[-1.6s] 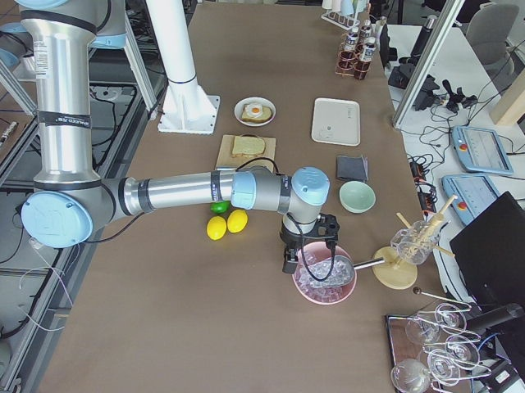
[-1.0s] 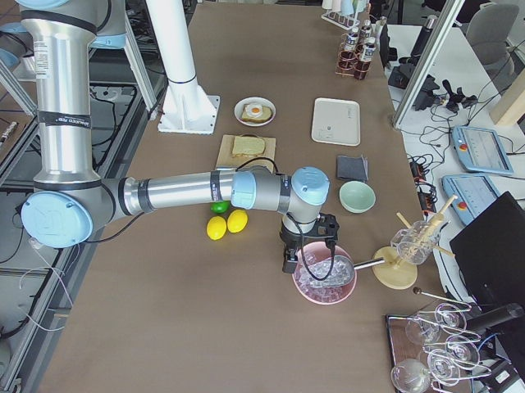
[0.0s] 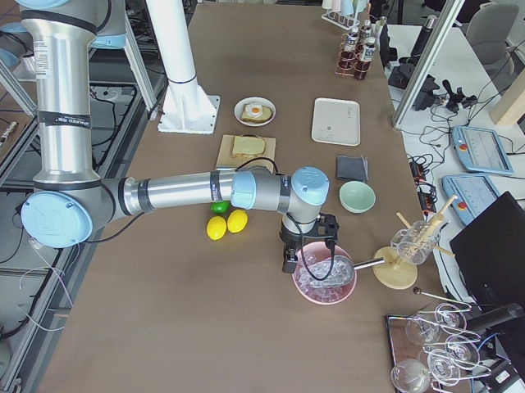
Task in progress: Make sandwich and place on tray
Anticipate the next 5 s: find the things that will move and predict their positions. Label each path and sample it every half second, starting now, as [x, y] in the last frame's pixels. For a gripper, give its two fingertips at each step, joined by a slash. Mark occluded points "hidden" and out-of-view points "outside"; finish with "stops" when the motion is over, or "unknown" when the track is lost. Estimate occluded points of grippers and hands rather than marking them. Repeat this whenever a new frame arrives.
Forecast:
robot's left gripper: outside outside outside outside outside outside [312, 6]/[306, 10] [308, 26]/[305, 30] [306, 39]/[304, 45] stops
robot's right gripper: [286, 243]/[286, 270] [285, 243]/[285, 270] [285, 243]/[284, 270] [285, 243]/[285, 270] [288, 240]/[289, 268] [299, 229]/[305, 255] [305, 188]/[315, 210] [297, 149]/[302, 170] [267, 135]/[267, 153] [242, 141]/[240, 157] [236, 147]/[234, 160]

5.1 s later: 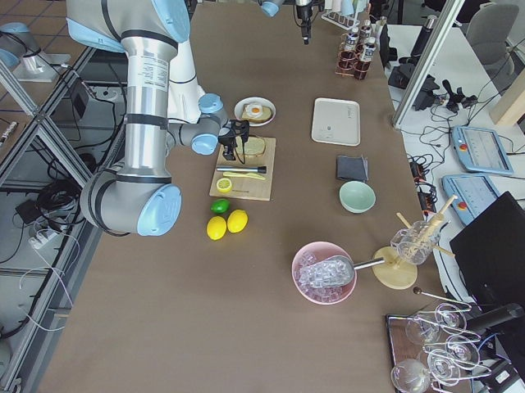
plain bread slice: [249, 146] [249, 145] [250, 145] [250, 144] [255, 124] [256, 111] [255, 106] stops
robot's right gripper: [235, 148]/[234, 160] [235, 149]/[233, 161] [235, 151]/[234, 156] [236, 147]/[236, 149] [242, 127]/[241, 129] [247, 108]/[246, 109] [241, 104]/[240, 106] [241, 104]/[241, 105] [245, 106]/[245, 107] [246, 108]/[246, 109] [247, 103]/[245, 115]

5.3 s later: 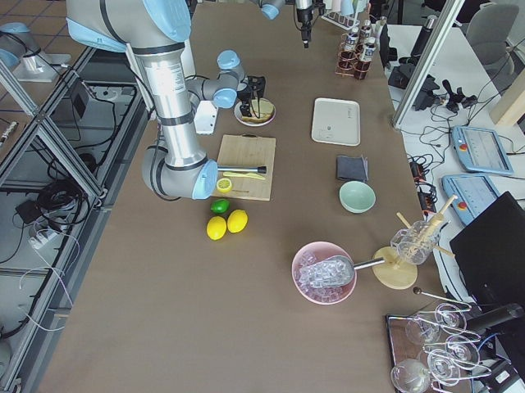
plain bread slice: [258, 106] [258, 106] [258, 106] [258, 106] [258, 106] [258, 106] [258, 106] [259, 106] [268, 104] [276, 102] [304, 101]
round white plate: [255, 111] [255, 111] [255, 111] [255, 111] [255, 111] [255, 111] [255, 111] [256, 111] [265, 109] [273, 107] [300, 106]
bread slice with fried egg: [256, 112] [256, 112] hidden hidden hidden [256, 112] [256, 112] [257, 112] [266, 110] [275, 108] [302, 108]
robot's left gripper: [308, 45]/[305, 51] [304, 48]/[303, 53] [298, 57]/[297, 62] [285, 72]/[284, 78] [264, 89]/[263, 95] [259, 96]/[258, 99] [255, 99]/[255, 101] [255, 101]/[254, 103] [255, 102]/[255, 102] [269, 97]/[269, 97] [296, 93]/[296, 93]
robot's right gripper: [253, 101]/[250, 117] [274, 110]/[273, 126] [299, 134]/[304, 149] [311, 167]/[321, 185] [305, 199]/[316, 219] [304, 203]/[315, 224] stops

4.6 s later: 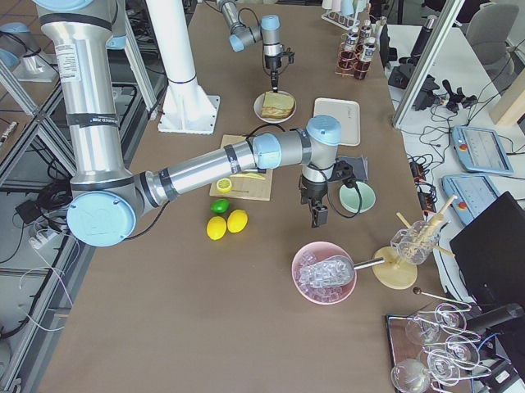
plain bread slice: [278, 102] [311, 101] [329, 103] [333, 106] [338, 110] stops
round white plate: [275, 106] [307, 105] [325, 107] [331, 110] [336, 114] stops
bread slice with fried egg: [276, 108] [308, 108] [327, 109] [332, 113] [337, 116] stops
robot's left gripper: [274, 96]/[274, 96] [303, 93]/[303, 93] [330, 95]/[330, 96] [335, 100]/[335, 100] [331, 103]/[331, 104] [330, 104]/[330, 104] [331, 102]/[331, 104] [332, 93]/[335, 100] [322, 64]/[324, 69] [305, 32]/[304, 38] [303, 3]/[299, 10]
robot's right gripper: [304, 205]/[315, 226] [304, 205]/[315, 226] [305, 204]/[315, 226] [305, 205]/[315, 227] [300, 212]/[309, 234] [295, 224]/[303, 247] [295, 231]/[298, 256] [298, 241]/[299, 269] [295, 247]/[294, 276] [293, 251]/[292, 280] [293, 252]/[292, 281]

